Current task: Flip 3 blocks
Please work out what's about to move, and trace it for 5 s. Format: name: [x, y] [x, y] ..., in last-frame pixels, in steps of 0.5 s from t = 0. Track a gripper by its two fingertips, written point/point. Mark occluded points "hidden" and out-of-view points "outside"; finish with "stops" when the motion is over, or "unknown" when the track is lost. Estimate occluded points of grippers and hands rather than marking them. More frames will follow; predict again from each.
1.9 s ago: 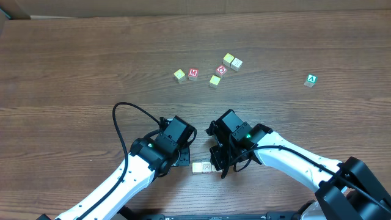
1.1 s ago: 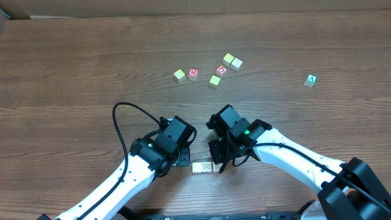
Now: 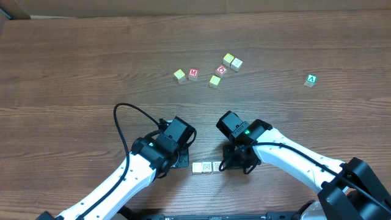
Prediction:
robot's left gripper: [175, 156]/[177, 156] [176, 166]/[176, 166] [178, 167]/[178, 167] [179, 166]/[179, 166] [181, 165]/[181, 165] [183, 169]/[184, 169] [185, 170]/[185, 170] [186, 167]/[186, 167] [184, 164]/[184, 164] [184, 160]/[184, 160] [186, 157]/[186, 157]
robot's right gripper: [234, 164]/[234, 164] [230, 168]/[230, 168] [227, 169]/[227, 169] [224, 168]/[224, 168] [223, 168]/[223, 168] [225, 171]/[226, 171] [219, 173]/[219, 173] stops

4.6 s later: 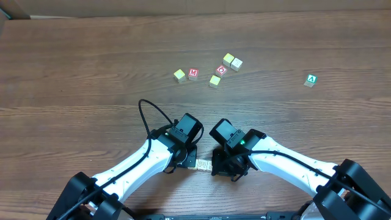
white block with engraved symbol: [211, 166] [211, 166] [211, 167] [210, 168] [210, 170] [209, 170] [208, 172] stops
robot's left gripper: [185, 159]/[185, 159] [186, 156]/[186, 156] [187, 155]/[187, 155] [187, 155]/[187, 155] [188, 153]/[188, 153] [188, 154]/[189, 154] [190, 153]/[190, 153] [191, 152]/[191, 152] [194, 149]/[194, 149] [194, 149]/[195, 149] [196, 147]/[196, 147]
robot's right gripper: [218, 172]/[218, 172] [218, 171]/[218, 171] [218, 172]/[218, 172] [217, 174]/[217, 174] [214, 176]/[214, 176] [215, 177]/[215, 177] [215, 177]/[215, 177] [212, 181]/[212, 181] stops

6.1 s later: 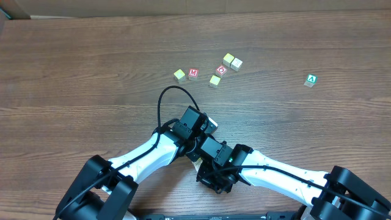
robot's left gripper: [199, 145]/[199, 145] [200, 145]/[200, 145] [201, 144]/[201, 144] [202, 144]/[202, 144] [204, 145]/[204, 145] [205, 145]/[205, 146] [205, 145]/[205, 145] [207, 145]/[207, 145] [203, 142]/[203, 143] [202, 144]/[202, 144] [205, 147]/[205, 147]

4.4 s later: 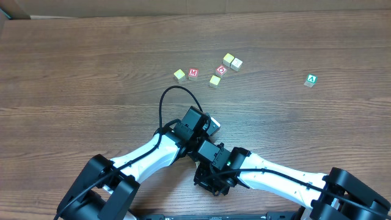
robot's left gripper: [202, 144]/[202, 144] [204, 146]/[204, 146] [206, 148]/[206, 148] [207, 148]/[207, 148] [205, 145]/[208, 148] [205, 142]/[209, 145] [205, 138]/[209, 142] [205, 138]/[209, 141] [180, 120]/[190, 123] [144, 110]/[159, 110] [97, 133]/[120, 130]
robot's right gripper: [202, 185]/[202, 185] [202, 185]/[202, 185] [202, 186]/[202, 186] [202, 186]/[202, 186] [201, 186]/[201, 186] [201, 185]/[201, 185] [201, 185]/[201, 185] [200, 191]/[200, 191] [223, 179]/[224, 179] [277, 147]/[283, 150] [258, 114]/[287, 117]

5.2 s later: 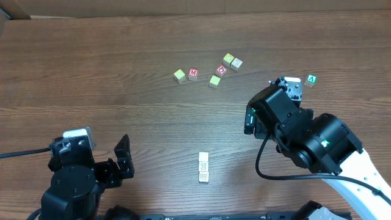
robot's right gripper: [253, 114]/[291, 117] [253, 115]/[292, 117] [253, 115]/[292, 117] [254, 115]/[292, 117] [252, 95]/[291, 94] [284, 106]/[322, 96] [283, 120]/[315, 113] [283, 123]/[315, 118] [276, 128]/[308, 121] stops

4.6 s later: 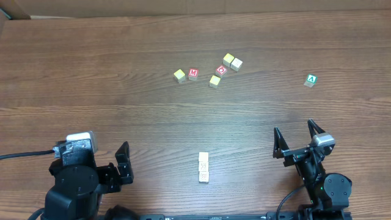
robot's left gripper: [84, 150]/[125, 144] [84, 150]/[125, 144] [74, 136]/[111, 122] [101, 131]/[135, 128] [105, 126]/[138, 124] [109, 130]/[141, 128] stops

